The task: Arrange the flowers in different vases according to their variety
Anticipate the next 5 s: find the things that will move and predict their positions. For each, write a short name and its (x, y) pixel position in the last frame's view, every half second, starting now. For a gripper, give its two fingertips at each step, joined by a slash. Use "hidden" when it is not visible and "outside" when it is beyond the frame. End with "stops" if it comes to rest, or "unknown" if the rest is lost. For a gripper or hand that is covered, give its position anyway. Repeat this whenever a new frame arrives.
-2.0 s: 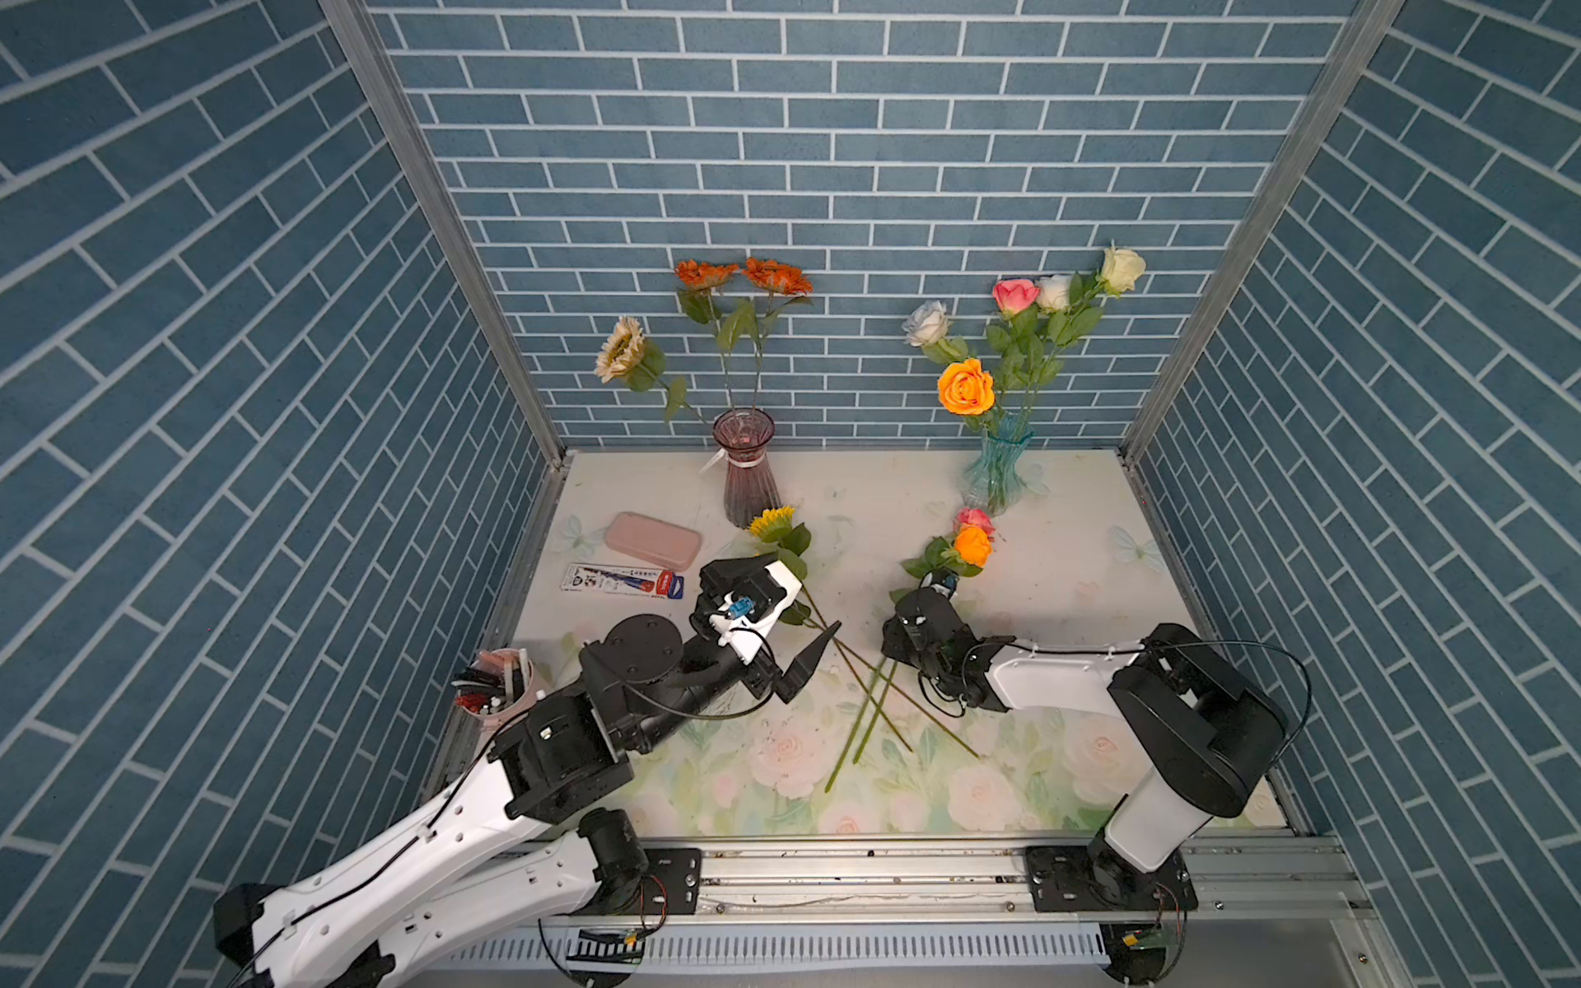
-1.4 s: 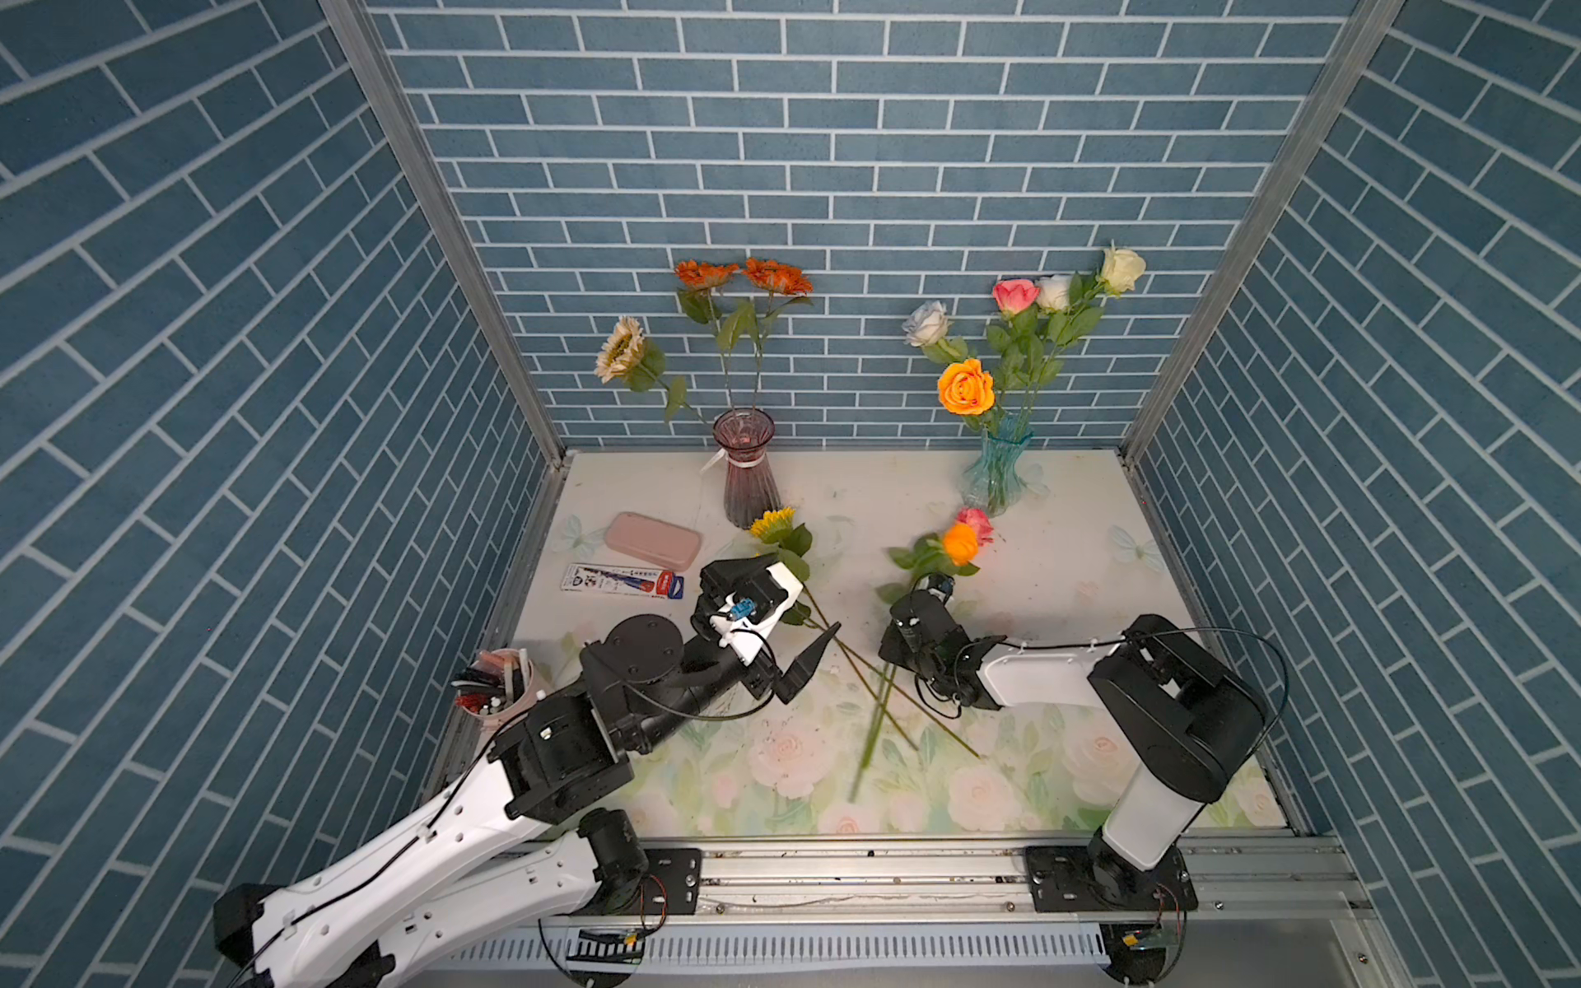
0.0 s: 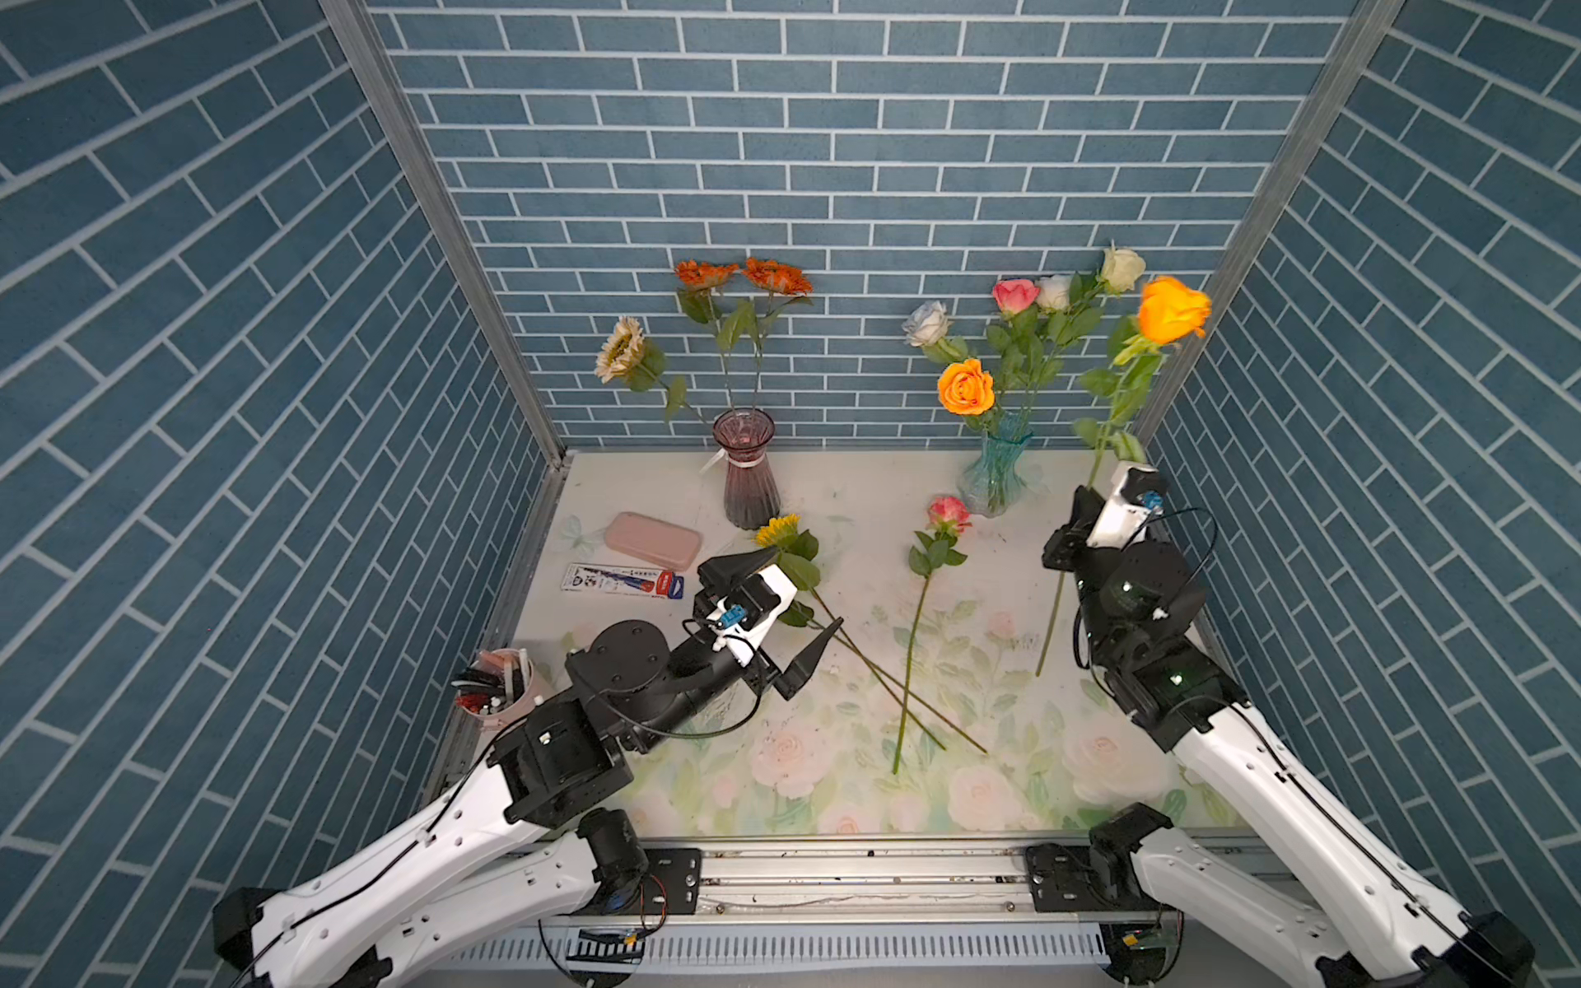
orange rose: (1114, 445) (1142, 308) (1135, 239) (1086, 297) (1057, 350) (1043, 356) stops
pink rose: (921, 610) (921, 610) (921, 610) (921, 610) (921, 610) (921, 610) (921, 610) (921, 610) (922, 610) (928, 612) (950, 592)
right gripper: (1082, 487)/(1092, 489) (1097, 348)/(1107, 350) (1085, 280)/(1095, 282) (1043, 332)/(1053, 334) (1024, 382)/(1036, 385) (1027, 436)/(1063, 436) (990, 493)/(1026, 494) (949, 548)/(981, 552) (912, 600)/(938, 605) (918, 601)/(930, 604) (939, 585)/(950, 585)

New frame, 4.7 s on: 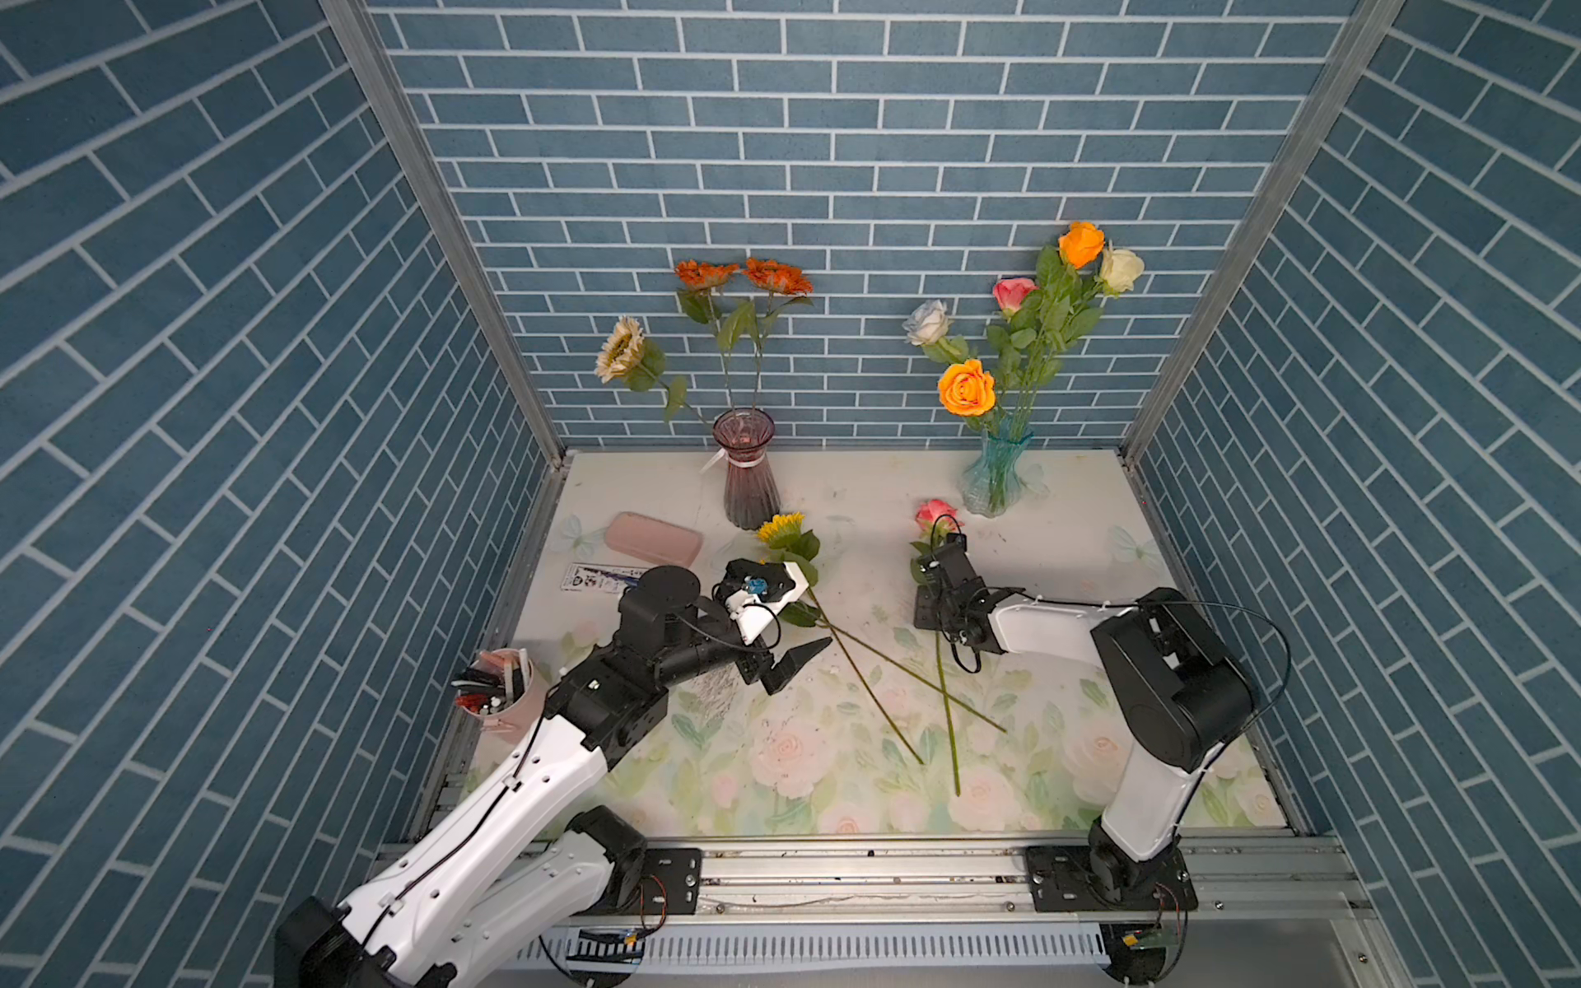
pink rose: (936, 622) (961, 566) (986, 509) (1117, 328) (1133, 229) (1085, 267) (1056, 311) (1034, 344) stops
left gripper: (800, 568)/(833, 637) (796, 565)/(833, 634) (792, 562)/(833, 631) (790, 561)/(833, 630) (789, 559)/(831, 630) (781, 553)/(823, 624) (778, 550)/(821, 622) (778, 549)/(822, 622) (769, 534)/(821, 610) (746, 525)/(807, 594) (749, 559)/(794, 603)
right gripper: (926, 610)/(939, 610) (949, 563)/(961, 562) (972, 516)/(982, 514) (1083, 361)/(1093, 362) (1096, 257)/(1106, 260) (1058, 274)/(1068, 277) (1036, 325)/(1053, 326) (1020, 379)/(1047, 377) (1008, 443)/(1030, 441) (942, 556)/(960, 546) (882, 599)/(897, 586)

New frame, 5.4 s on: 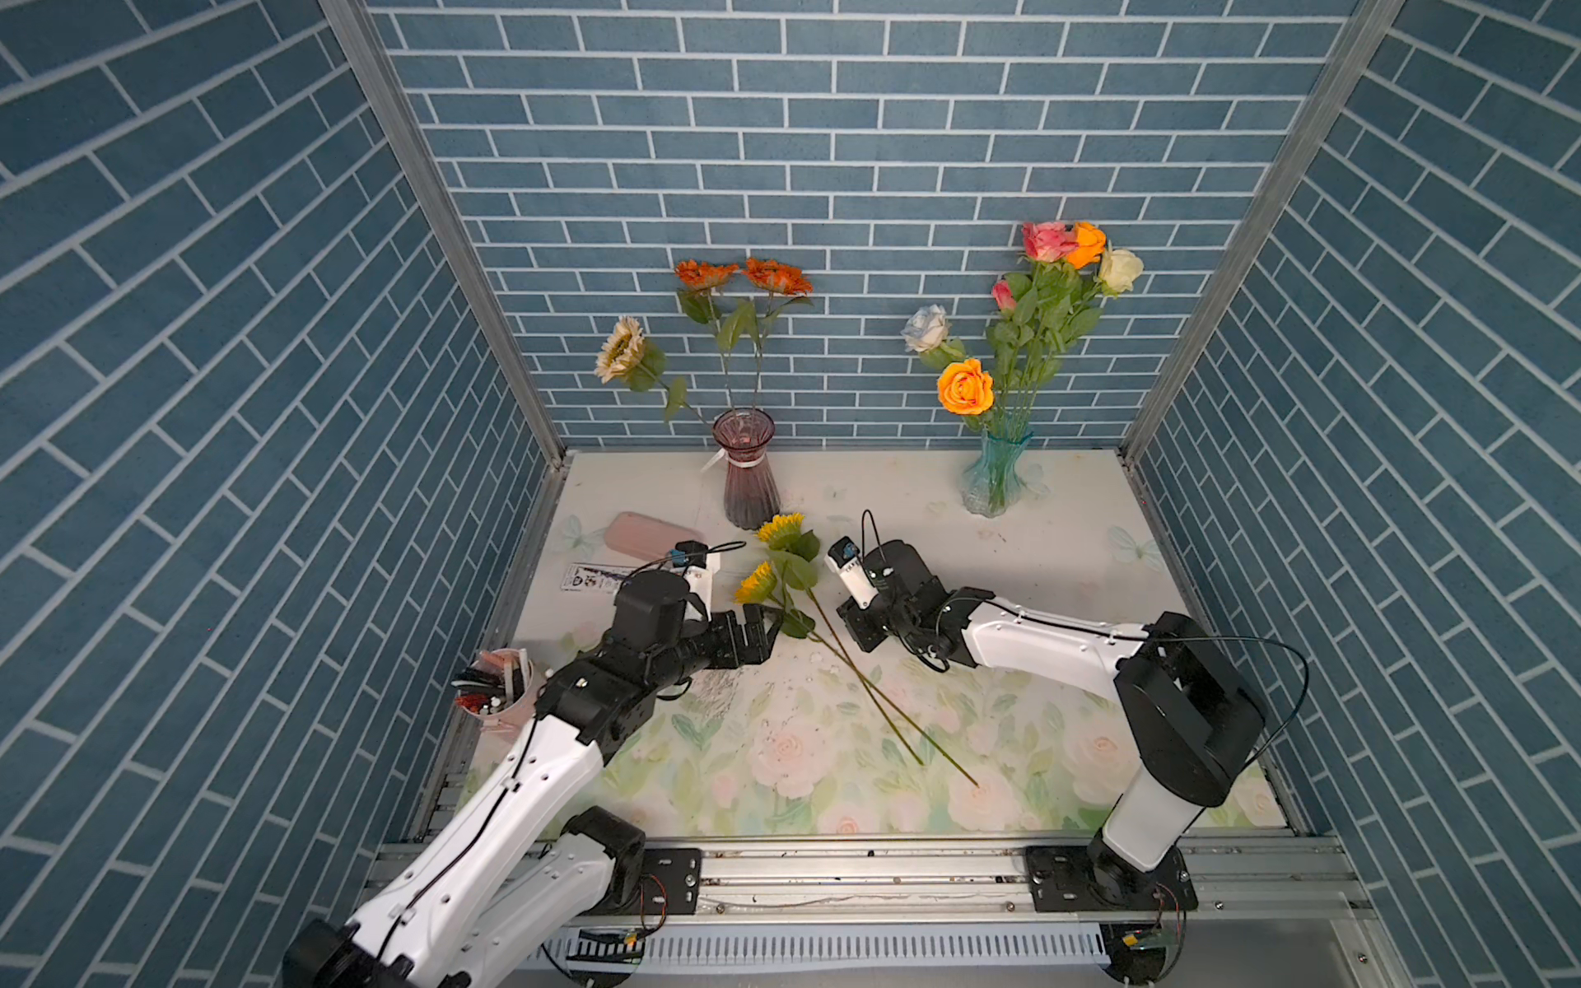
yellow sunflower: (837, 655) (837, 655) (837, 655) (837, 655) (837, 655) (840, 655) (842, 657) (842, 663) (848, 592) (805, 405) (771, 285)
left gripper: (761, 600)/(783, 617) (796, 627)/(815, 653) (827, 632)/(840, 660) (833, 628)/(839, 658) (833, 631)/(836, 661) (835, 640)/(836, 658) (835, 648)/(837, 653) (831, 649)/(837, 650) (838, 585)/(847, 585) (808, 442)/(818, 442) (773, 342)/(783, 342)
right gripper: (837, 610)/(850, 595) (867, 605)/(879, 591) (890, 611)/(902, 598) (899, 619)/(911, 606) (910, 621)/(922, 609) (918, 621)/(930, 610) (921, 620)/(934, 610) (921, 620)/(934, 610) (931, 614)/(942, 605) (927, 618)/(934, 611) (918, 611)/(923, 603)

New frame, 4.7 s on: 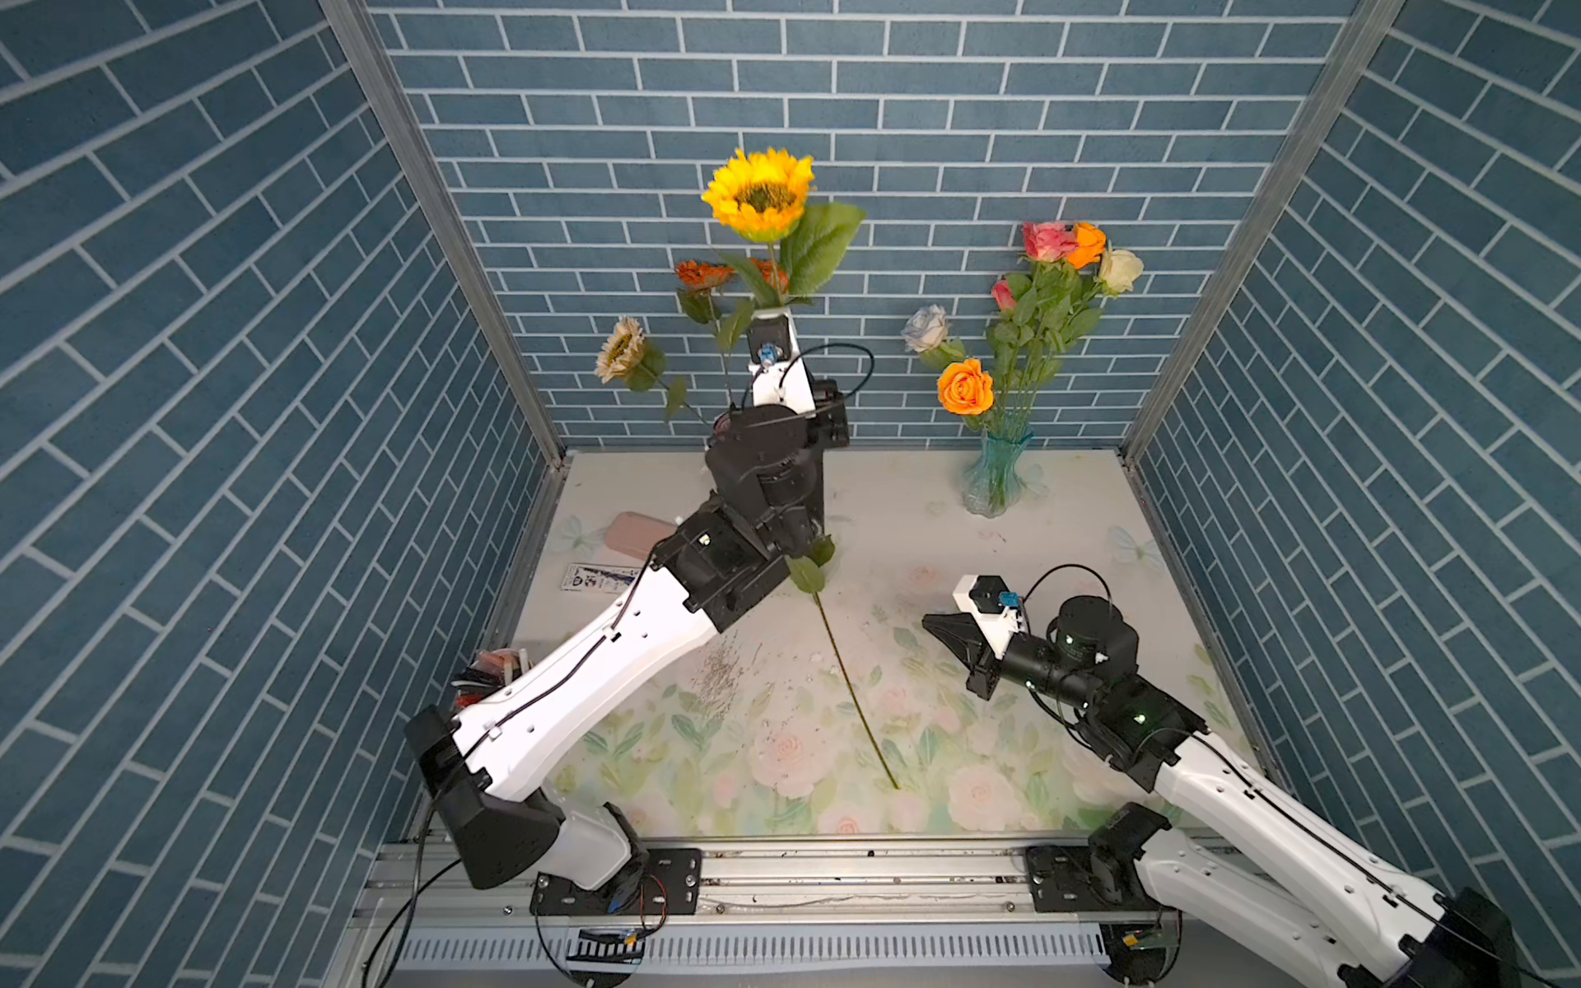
yellow sunflower: (788, 326) (760, 257) (741, 279) (738, 343) (766, 383) (793, 398) stops
left gripper: (795, 383)/(805, 383) (758, 314)/(768, 314) (738, 321)/(748, 321) (736, 373)/(745, 373) (728, 399)/(774, 399) (718, 416)/(775, 416) (791, 549)/(836, 552) (806, 595)/(848, 601) (815, 615)/(849, 621) (825, 619)/(840, 621) (820, 615)/(830, 615)
right gripper: (921, 622)/(926, 615) (916, 603)/(921, 596) (913, 589)/(918, 582) (913, 585)/(918, 578) (922, 591)/(927, 584) (924, 597)/(929, 589) (924, 602)/(928, 595) (920, 632)/(923, 623) (916, 649)/(918, 641) (918, 652)/(920, 645) (926, 641)/(929, 634)

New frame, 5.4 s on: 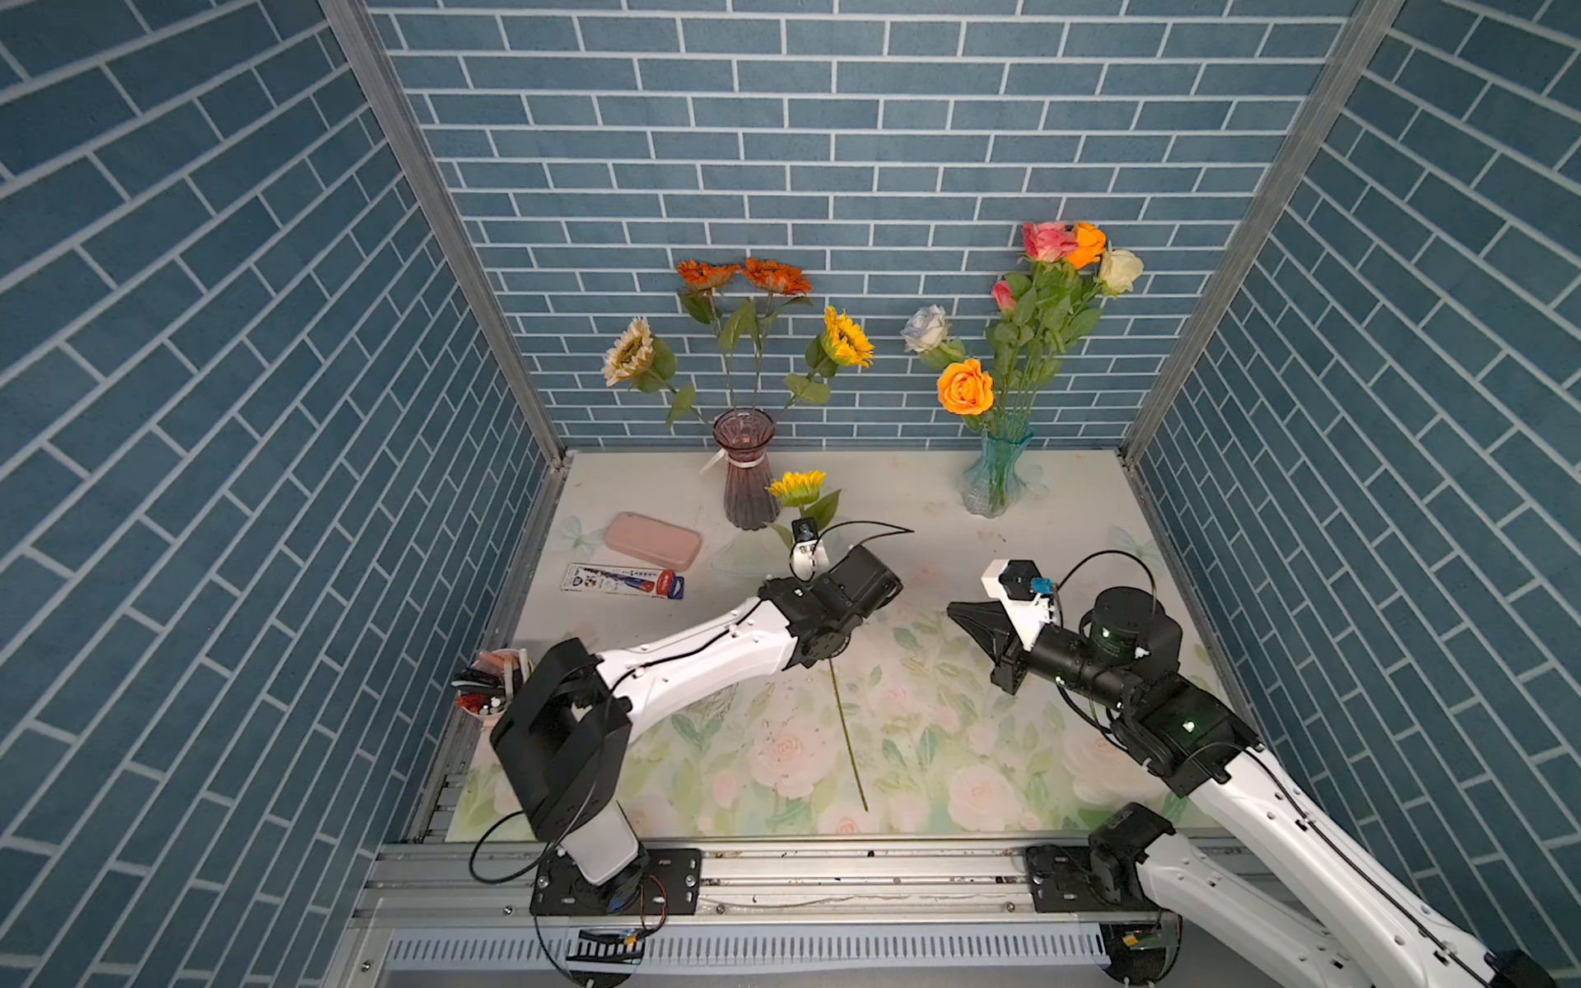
yellow sunflower: (823, 615) (764, 494) (708, 294) (726, 251) (736, 265) (734, 335) (744, 375) (761, 375) stops
left gripper: (813, 593)/(823, 593) (760, 512)/(770, 512) (716, 364)/(726, 364) (727, 316)/(737, 316) (733, 316)/(743, 316) (726, 371)/(750, 370) (723, 425)/(770, 421) (676, 489)/(744, 473) (584, 555)/(653, 525) (544, 627)/(613, 593) (577, 596)/(653, 580)
right gripper: (946, 610)/(951, 603) (956, 607)/(961, 599) (957, 605)/(961, 598) (953, 604)/(958, 596) (950, 603)/(955, 595) (946, 603)/(951, 595) (943, 604)/(948, 596) (950, 601)/(957, 594) (999, 613)/(1017, 605) (1065, 645)/(1099, 638) (1084, 608)/(1124, 607)

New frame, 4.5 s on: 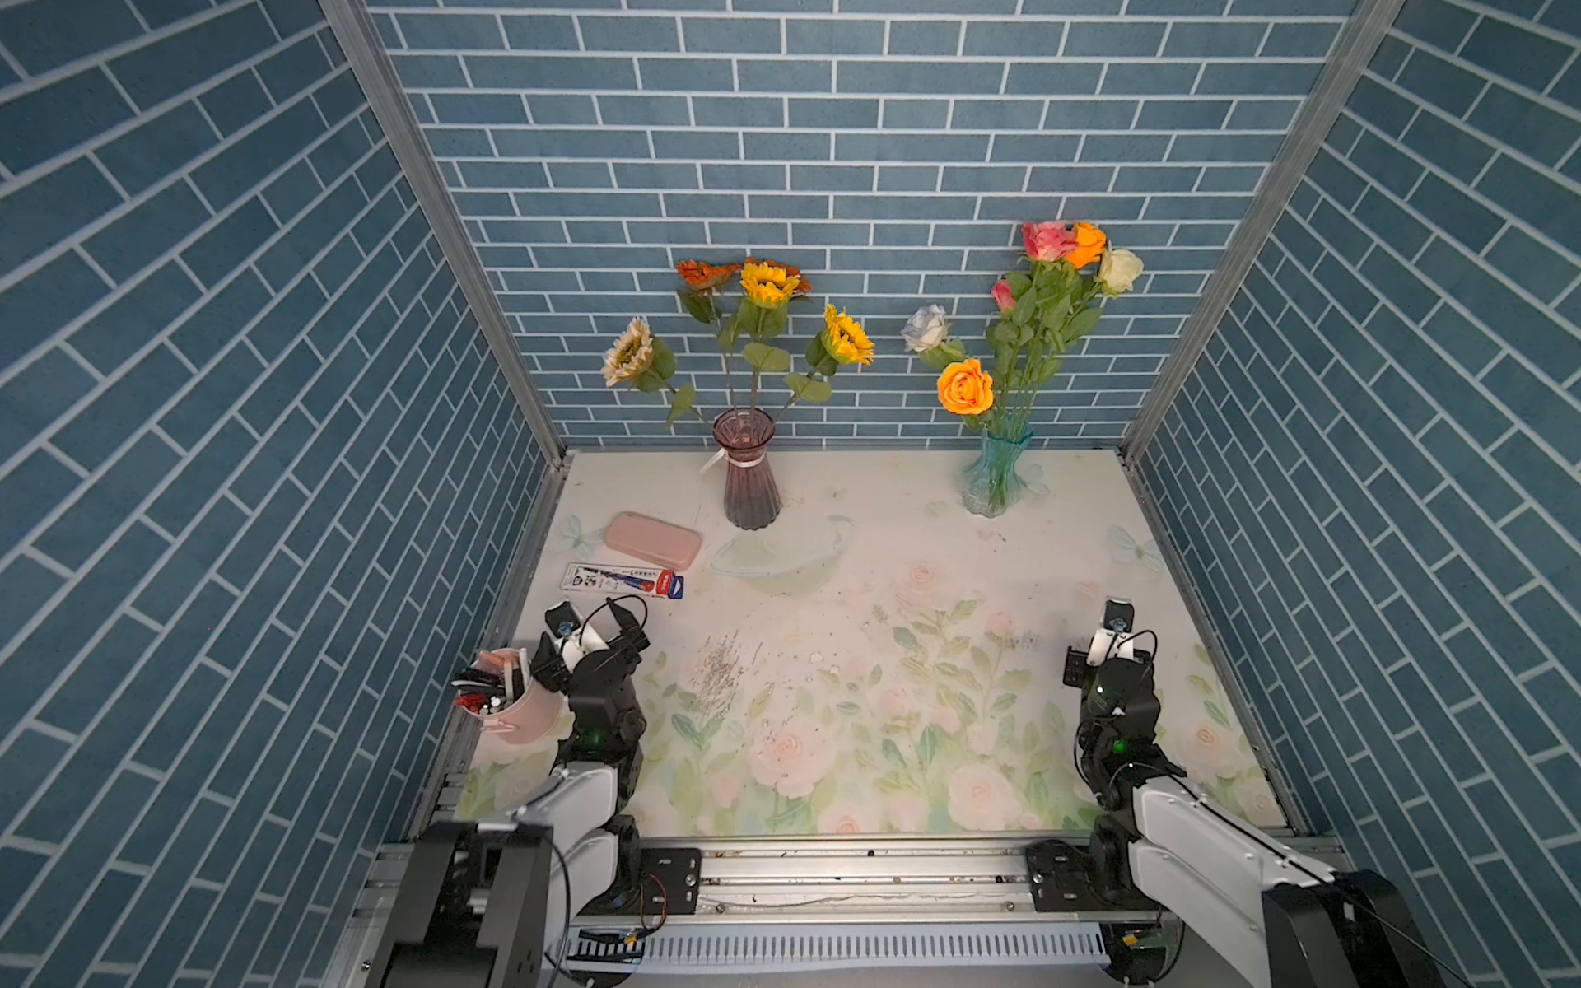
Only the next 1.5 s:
left gripper: (541, 632)/(610, 598) (580, 594)/(656, 578) (595, 578)/(674, 571) (595, 578)/(674, 571)
right gripper: (1070, 647)/(1104, 640) (1086, 605)/(1125, 604) (1074, 583)/(1125, 584) (1044, 576)/(1110, 573)

